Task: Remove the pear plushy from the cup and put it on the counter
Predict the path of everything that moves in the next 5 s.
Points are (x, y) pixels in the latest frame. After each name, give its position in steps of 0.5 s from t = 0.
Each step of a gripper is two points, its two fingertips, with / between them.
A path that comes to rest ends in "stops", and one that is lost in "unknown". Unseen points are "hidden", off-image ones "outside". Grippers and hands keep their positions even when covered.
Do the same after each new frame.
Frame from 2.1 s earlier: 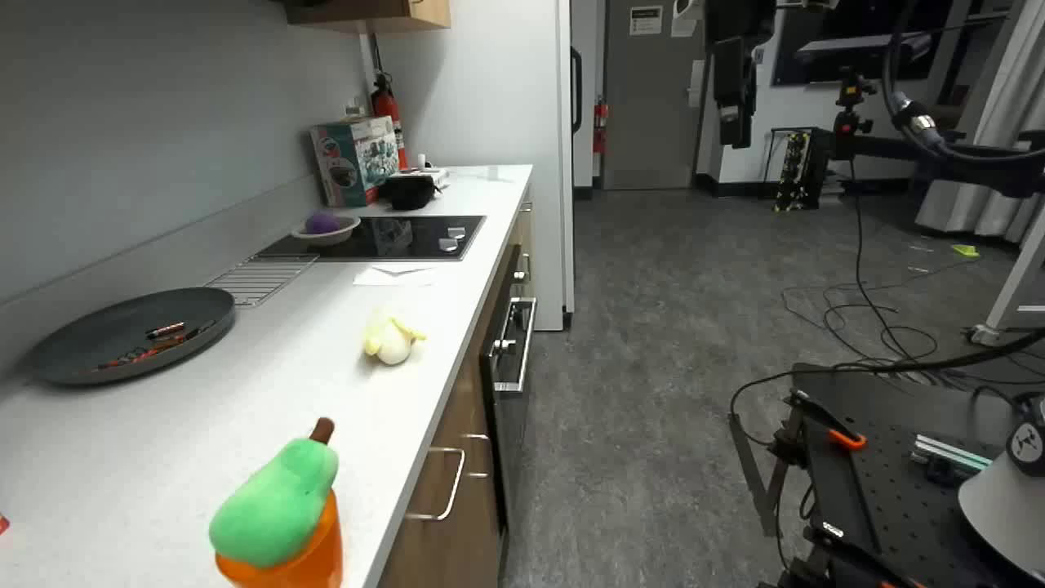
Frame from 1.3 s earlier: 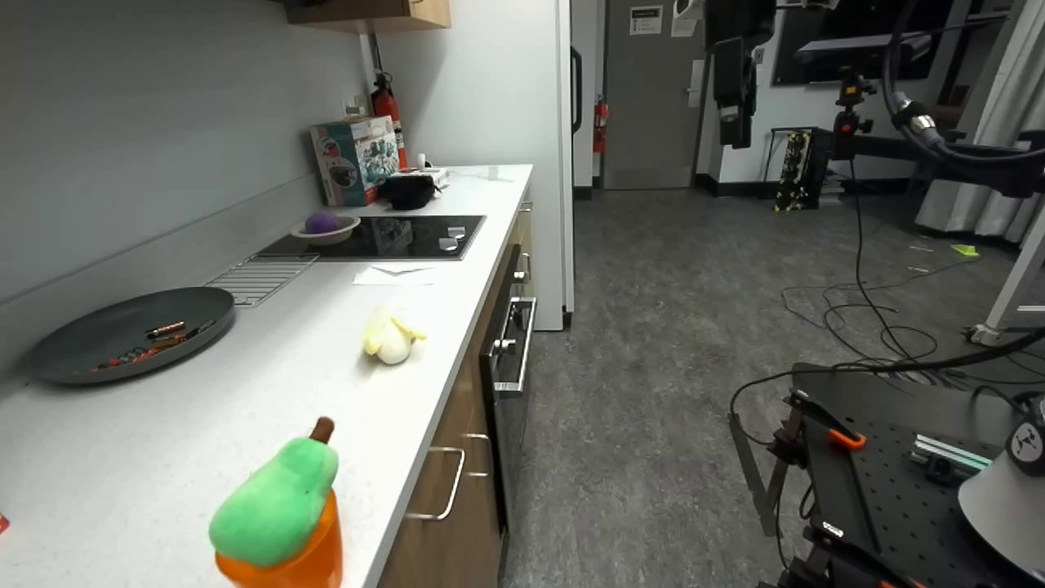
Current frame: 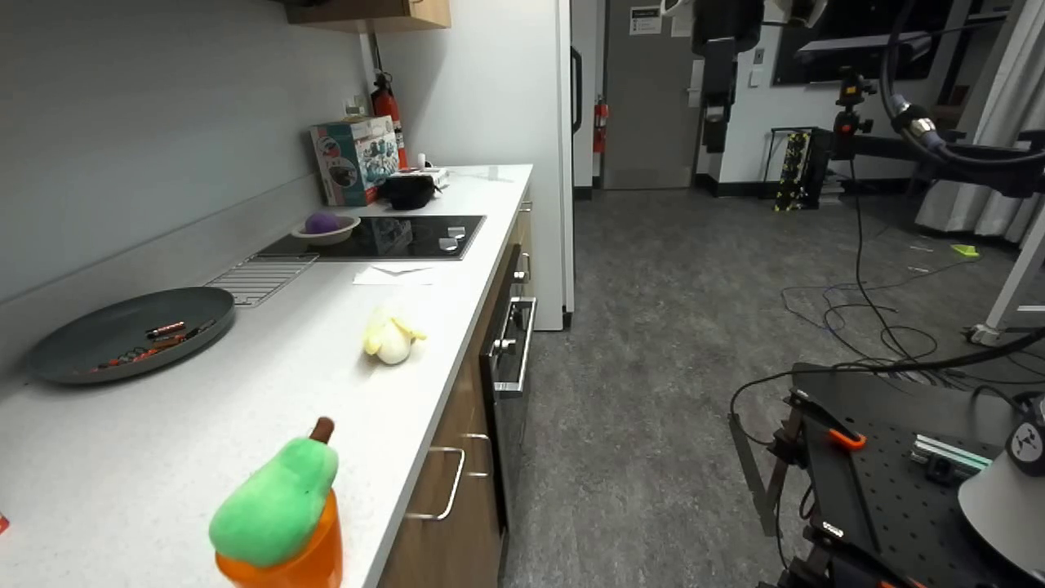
gripper: (716, 151)/(713, 146) (714, 153)/(718, 147) (714, 153)/(718, 147) (713, 154)/(715, 148) (679, 163)/(683, 155) (632, 172)/(650, 160) (624, 182)/(643, 173) (612, 176)/(627, 165) (543, 205)/(554, 190) (482, 251)/(501, 248) (464, 274)/(482, 279)

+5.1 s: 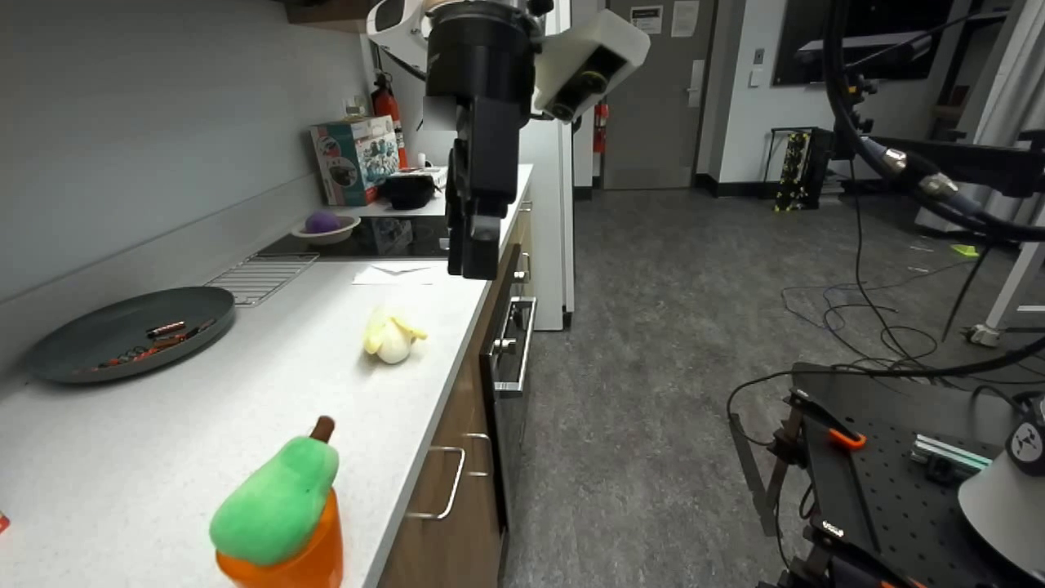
gripper: (464, 274)/(482, 279) (465, 276)/(483, 282) (427, 313)/(437, 331) (344, 396)/(349, 442) (335, 384)/(348, 434) (357, 390)/(379, 439) (367, 381)/(401, 427) (359, 390)/(397, 439) (368, 413)/(390, 441) (377, 428)/(377, 429) (365, 411)/(386, 440)

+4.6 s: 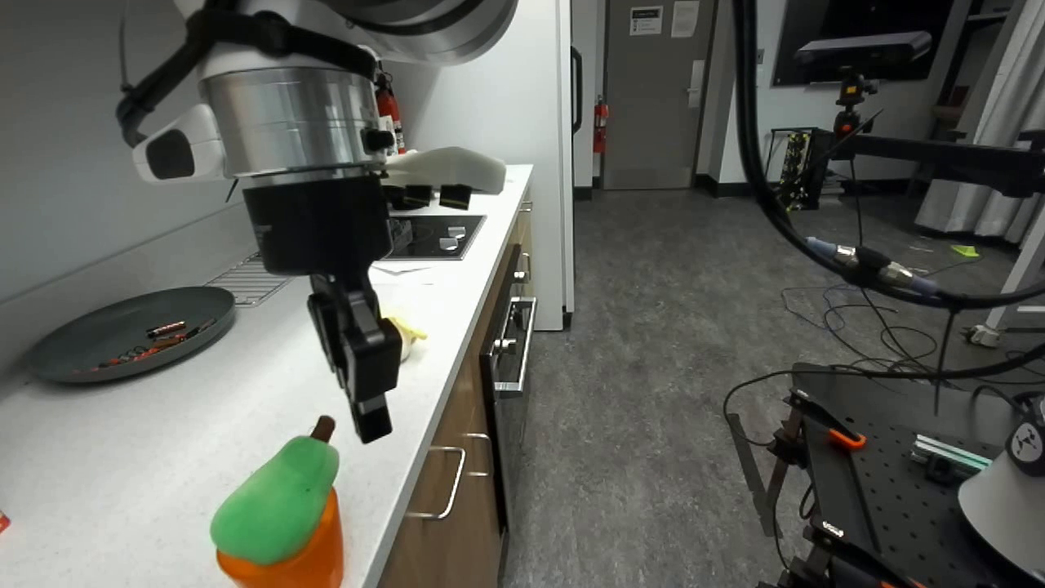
green pear plushy: (276, 498) (276, 498) (276, 498) (276, 498) (276, 498) (255, 494) (211, 476) (194, 429) (224, 369) (263, 354) (300, 351)
orange plastic cup: (282, 550) (282, 550) (282, 550) (282, 550) (282, 550) (268, 543) (249, 531) stops
gripper: (375, 426)/(378, 431) (362, 407)/(388, 441) (358, 395)/(394, 442) (344, 384)/(381, 435) (298, 407)/(333, 463) (245, 469)/(272, 510) (215, 463)/(221, 472) (184, 420)/(187, 427) (233, 349)/(234, 354) (268, 337)/(268, 343) (303, 344)/(302, 349)

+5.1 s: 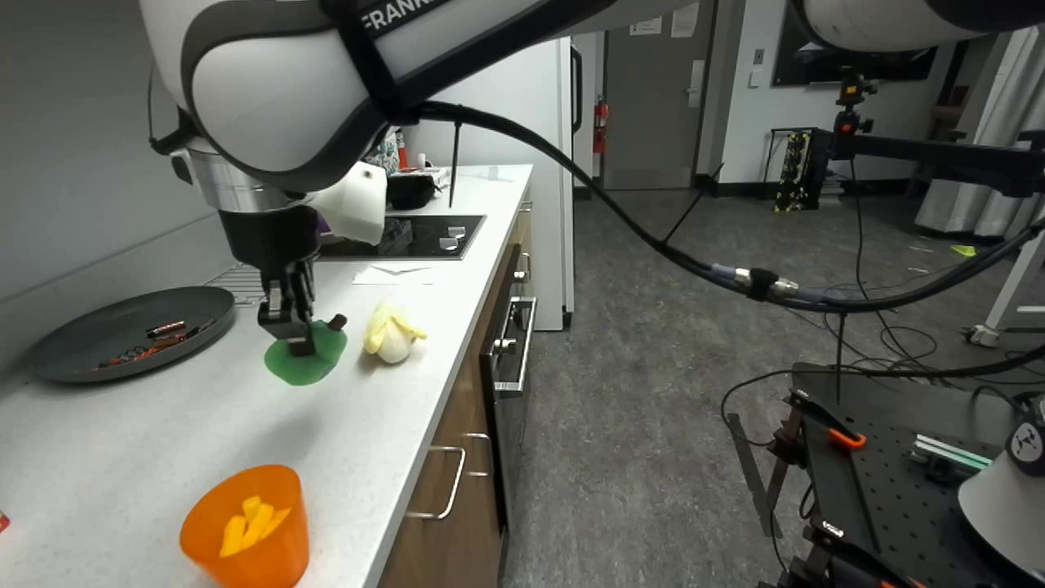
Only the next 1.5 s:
green pear plushy: (305, 351) (315, 357) (342, 362) (361, 366)
gripper: (307, 343)/(306, 348) (317, 343)/(313, 356) (316, 322)/(303, 364) (296, 296)/(277, 346)

